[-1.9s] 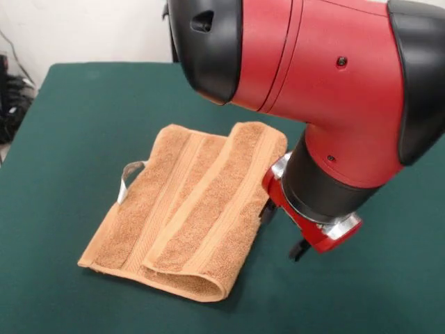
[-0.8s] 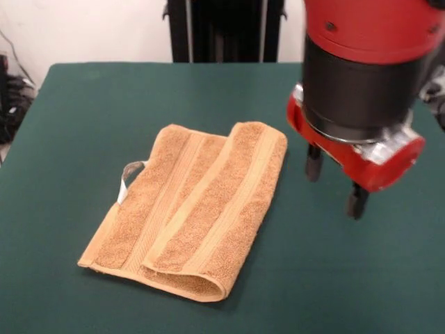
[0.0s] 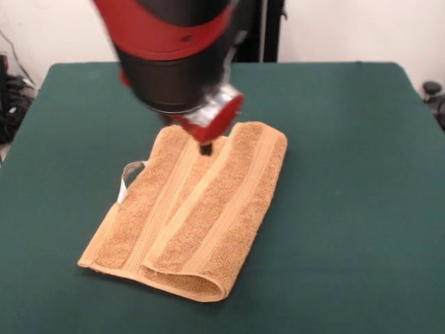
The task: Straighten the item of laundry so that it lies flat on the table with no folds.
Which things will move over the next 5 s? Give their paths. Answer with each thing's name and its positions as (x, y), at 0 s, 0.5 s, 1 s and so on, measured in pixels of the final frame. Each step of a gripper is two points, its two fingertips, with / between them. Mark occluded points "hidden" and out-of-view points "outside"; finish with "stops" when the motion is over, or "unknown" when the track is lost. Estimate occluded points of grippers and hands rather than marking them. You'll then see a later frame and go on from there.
gripper: (211, 150)/(184, 127) (161, 147)/(132, 128) (168, 171)/(139, 153) (188, 215)/(161, 199) (208, 235)/(182, 221) (223, 236)/(198, 222) (255, 236)/(228, 223) (276, 232)/(248, 219) (255, 188)/(228, 174) (208, 156)/(182, 140) (172, 188)/(147, 172)

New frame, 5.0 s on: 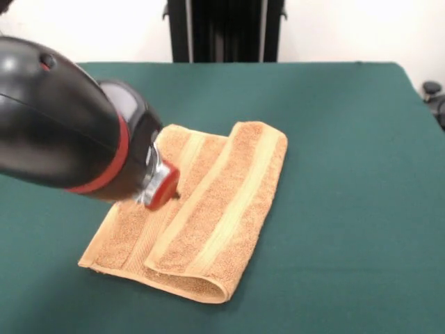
orange towel: (193, 211) (193, 211) (197, 212) (207, 214) (212, 214) (217, 215) stops
gripper: (171, 193)/(146, 177) (170, 240)/(145, 228) (185, 245)/(159, 236) (199, 247)/(173, 239) (211, 248)/(184, 239) (239, 245)/(212, 237) (283, 228)/(253, 220) (288, 205)/(258, 197) (277, 186)/(248, 177) (248, 203)/(219, 193) (211, 215)/(183, 205)

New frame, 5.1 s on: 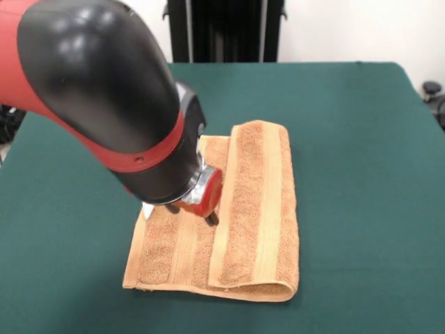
orange towel: (218, 215) (218, 215) (218, 215) (220, 216) (224, 217) (226, 218) (227, 218) stops
gripper: (207, 222)/(179, 212) (212, 240)/(185, 231) (217, 249)/(191, 241) (218, 251)/(192, 243) (237, 252)/(210, 244) (263, 253)/(236, 246) (270, 251)/(243, 244) (273, 247)/(245, 240) (288, 245)/(260, 239) (299, 246)/(271, 240) (304, 246)/(276, 241)

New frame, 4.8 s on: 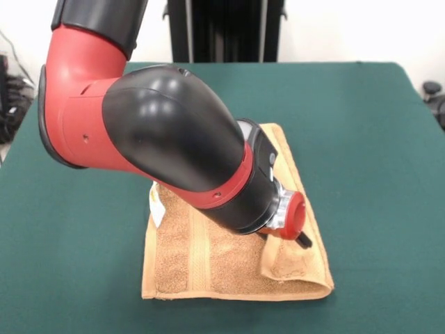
orange towel: (230, 218) (231, 218) (232, 218) (235, 217) (239, 217) (242, 216) (245, 215) (247, 214) (249, 212) (245, 209) (243, 210)
gripper: (302, 246)/(274, 241) (305, 246)/(277, 241) (320, 236)/(292, 230) (335, 225)/(307, 220) (359, 216)/(330, 212) (374, 216)/(346, 212) (380, 212)/(352, 208) (384, 218)/(357, 212) (382, 201)/(354, 192) (366, 178)/(338, 165) (361, 159)/(332, 147)

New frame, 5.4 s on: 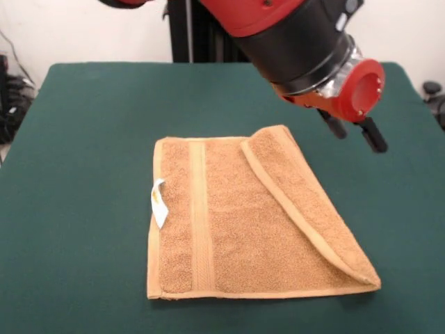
gripper: (369, 151)/(340, 139) (369, 147)/(344, 135) (351, 145)/(325, 134) (279, 138)/(255, 126) (168, 134)/(150, 121) (149, 167)/(134, 153) (194, 195)/(179, 181) (223, 202)/(207, 190) (244, 209)/(228, 197) (264, 218)/(247, 206) (283, 208)/(264, 198)

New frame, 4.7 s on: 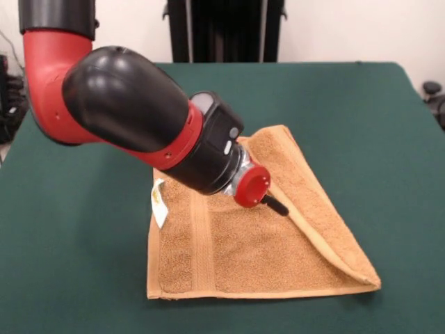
gripper: (280, 213)/(262, 203) (279, 201)/(260, 192) (263, 202)/(245, 192) (273, 199)/(255, 190) (303, 184)/(284, 177) (330, 176)/(310, 170) (338, 177)/(317, 171) (327, 173)/(305, 167) (303, 180)/(282, 173) (286, 190)/(267, 183) (290, 195)/(272, 187)

